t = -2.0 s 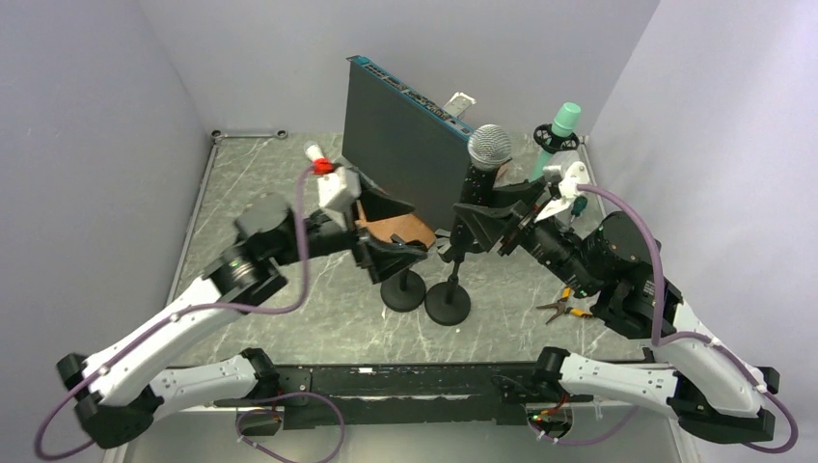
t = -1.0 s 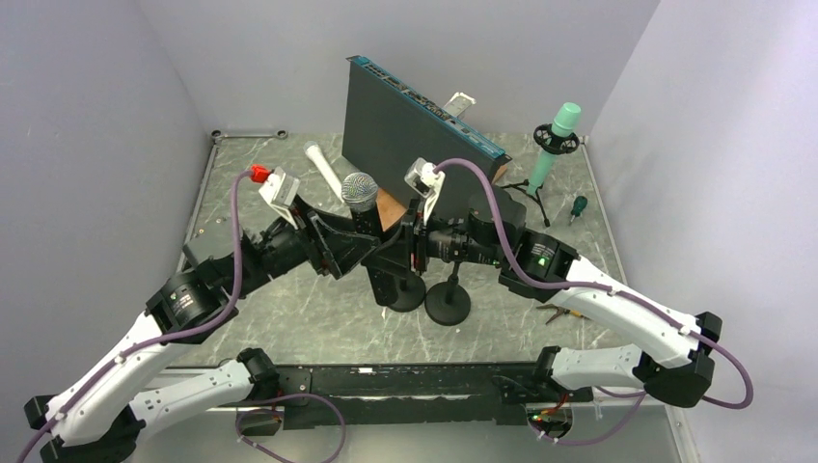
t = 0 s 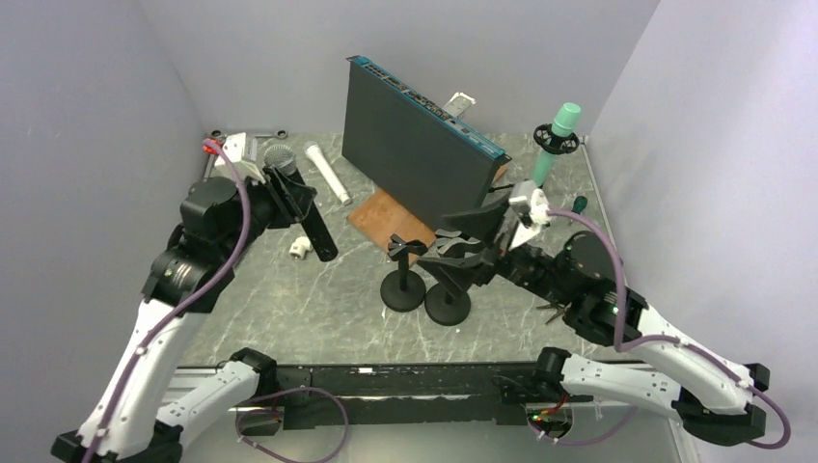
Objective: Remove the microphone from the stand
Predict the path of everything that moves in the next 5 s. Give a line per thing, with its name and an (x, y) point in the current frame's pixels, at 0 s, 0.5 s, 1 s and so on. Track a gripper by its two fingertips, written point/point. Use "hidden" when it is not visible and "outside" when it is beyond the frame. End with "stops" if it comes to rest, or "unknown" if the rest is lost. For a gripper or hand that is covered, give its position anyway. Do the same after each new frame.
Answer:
black microphone with silver head: (302, 202) (290, 211) (299, 186) (314, 174) (318, 179) (313, 188) stops
robot's left gripper: (299, 192)/(313, 191) (286, 211)/(295, 202) (299, 187)/(305, 178) (300, 187)/(315, 164) (304, 188)/(320, 167) (381, 218)/(396, 227) (423, 236)/(441, 246) (440, 238)/(452, 245) (437, 255)/(448, 261) (432, 262)/(454, 275) (426, 236)/(447, 259)
robot's right gripper: (418, 256)/(440, 217) (451, 252)/(478, 214) (463, 244)/(493, 212) (464, 234)/(499, 212) (471, 227)/(512, 217) (472, 239)/(511, 236) (475, 233)/(508, 233) (474, 231)/(494, 231) (470, 248)/(487, 248) (458, 259)/(490, 259) (481, 230)/(526, 230)

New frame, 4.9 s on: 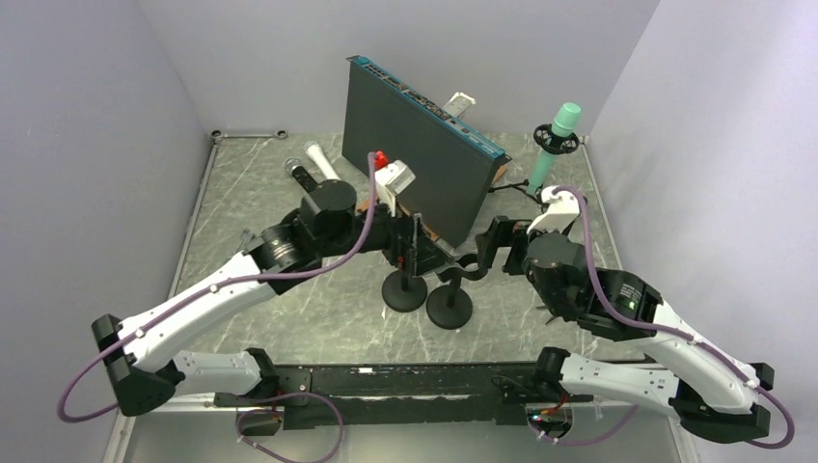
mint green microphone: (553, 147) (553, 147) (553, 147) (553, 147) (560, 133) (578, 94) (577, 76) (488, 123) (381, 230) (364, 250) (363, 251)
robot's left gripper: (429, 236)/(451, 258) (372, 245)/(396, 272) (364, 260)/(387, 286) (363, 261)/(386, 286) (368, 262)/(392, 285) (375, 263)/(400, 284) (372, 259)/(398, 278) (322, 229)/(355, 246) (319, 217)/(356, 237) (360, 238)/(381, 251) (368, 241)/(379, 248)
robot's right gripper: (478, 234)/(522, 233) (534, 172)/(581, 181) (559, 115)/(604, 129) (552, 116)/(586, 125) (559, 118)/(579, 123) (576, 82)/(599, 86) (604, 35)/(629, 42) (521, 89)/(533, 89) (385, 192)/(393, 189) (370, 210)/(379, 206) (368, 210)/(377, 205)

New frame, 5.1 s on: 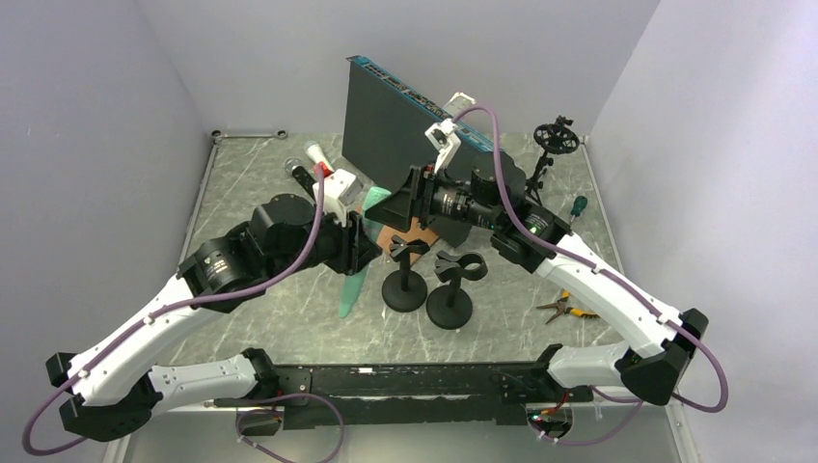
mint green microphone: (363, 251) (328, 239) (301, 222) (284, 199) (286, 201) (286, 201) (313, 201) stops
robot's left gripper: (366, 241)/(378, 248) (335, 228)/(346, 230) (292, 227)/(300, 219) (285, 202)/(291, 193) (291, 206)/(297, 197) (293, 206)/(299, 197) (293, 208)/(303, 190) (286, 174)/(299, 155) (305, 152)/(326, 145) (328, 153)/(349, 153) (344, 155)/(367, 161)
robot's right gripper: (367, 210)/(383, 203) (407, 184)/(440, 176) (412, 179)/(448, 170) (433, 179)/(468, 169) (434, 181)/(472, 174) (433, 179)/(471, 174) (433, 180)/(473, 176) (490, 152)/(538, 156) (596, 122)/(640, 144) (583, 151)/(614, 178) (581, 123)/(608, 150)

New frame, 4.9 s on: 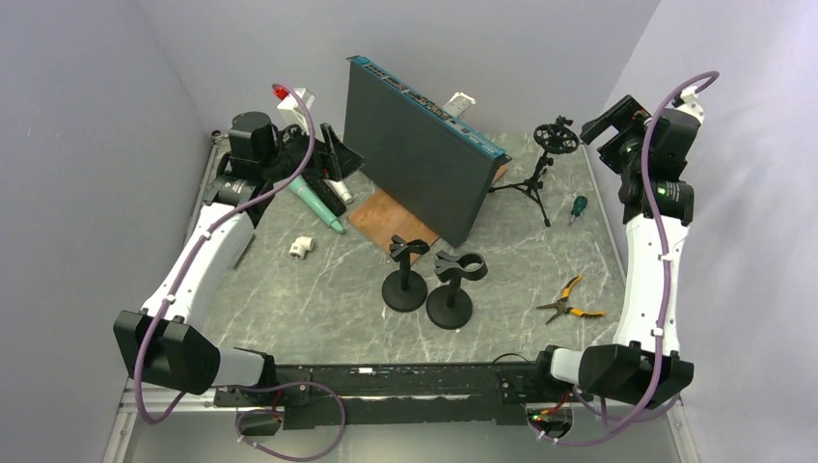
black tripod stand with shock mount: (539, 169) (539, 169) (539, 169) (540, 171) (536, 191) (527, 209) (535, 225) (544, 242) stops
robot's left gripper: (342, 154)/(365, 160) (348, 157)/(371, 165) (349, 157)/(371, 165) (349, 157)/(371, 165) (349, 157)/(372, 165) (370, 166)/(391, 179) (433, 190)/(452, 216) (479, 207)/(503, 232) (504, 217)/(532, 245) (522, 223)/(551, 250) (518, 214)/(551, 240)
robot's right gripper: (587, 126)/(617, 154) (561, 127)/(585, 150) (550, 137)/(574, 159) (553, 145)/(558, 154) (554, 157)/(557, 164) (547, 179)/(549, 184) (545, 196)/(550, 208) (544, 217)/(569, 241) (560, 224)/(594, 246) (593, 213)/(634, 239) (583, 212)/(624, 235)

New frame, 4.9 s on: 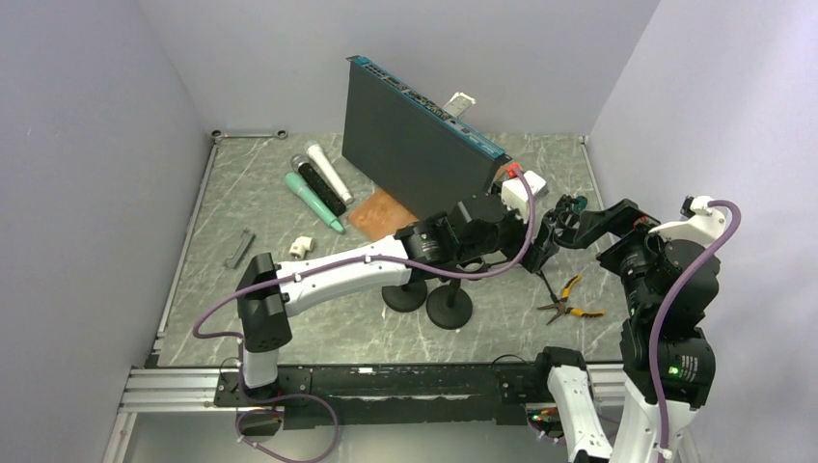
black tripod stand with shock mount: (546, 244) (546, 244) (542, 241) (539, 239) (543, 242) (546, 244) (546, 244) (546, 244) (523, 242) (498, 239) (493, 239)
robot's left gripper: (523, 219)/(554, 245) (491, 208)/(524, 233) (478, 205)/(508, 239) (467, 225)/(494, 256) (481, 219)/(509, 246) (522, 236)/(543, 242) (547, 242)/(558, 239) (551, 239)/(554, 238) (513, 233)/(516, 232) (473, 222)/(475, 220) (458, 228)/(474, 220)
robot's right gripper: (587, 212)/(628, 236) (565, 217)/(605, 236) (526, 231)/(558, 246) (501, 220)/(516, 237) (523, 234)/(553, 250) (570, 227)/(610, 246) (570, 227)/(610, 245) (568, 229)/(608, 246) (548, 231)/(590, 242) (551, 229)/(591, 247) (535, 237)/(561, 259)

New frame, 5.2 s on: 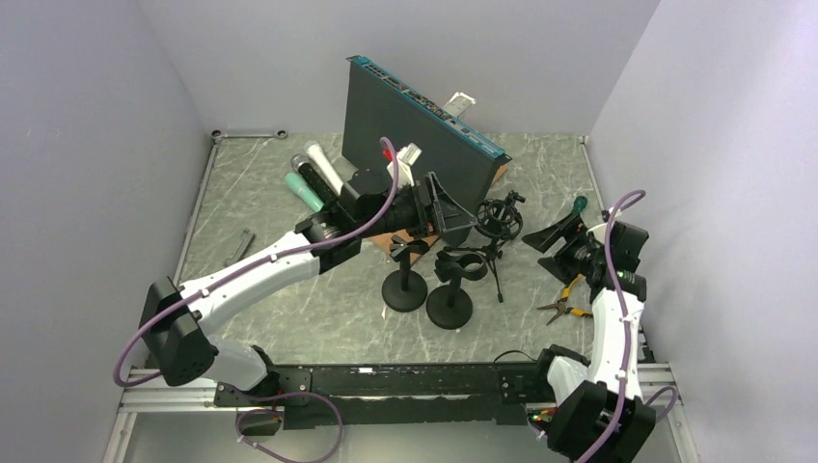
robot's left gripper: (454, 226)/(474, 220) (457, 222)/(478, 233) (459, 224)/(484, 244) (465, 226)/(491, 250) (460, 216)/(487, 238) (460, 220)/(482, 236) (457, 219)/(482, 239) (452, 220)/(481, 245) (446, 218)/(473, 246) (421, 225)/(447, 254) (403, 232)/(431, 259)
robot's right gripper: (525, 238)/(539, 259) (516, 230)/(519, 246) (498, 226)/(501, 239) (502, 226)/(511, 243) (505, 244)/(515, 256) (497, 234)/(502, 241) (501, 243)/(501, 243) (506, 245)/(513, 252) (488, 230)/(505, 228) (489, 214)/(501, 210) (493, 211)/(497, 209)

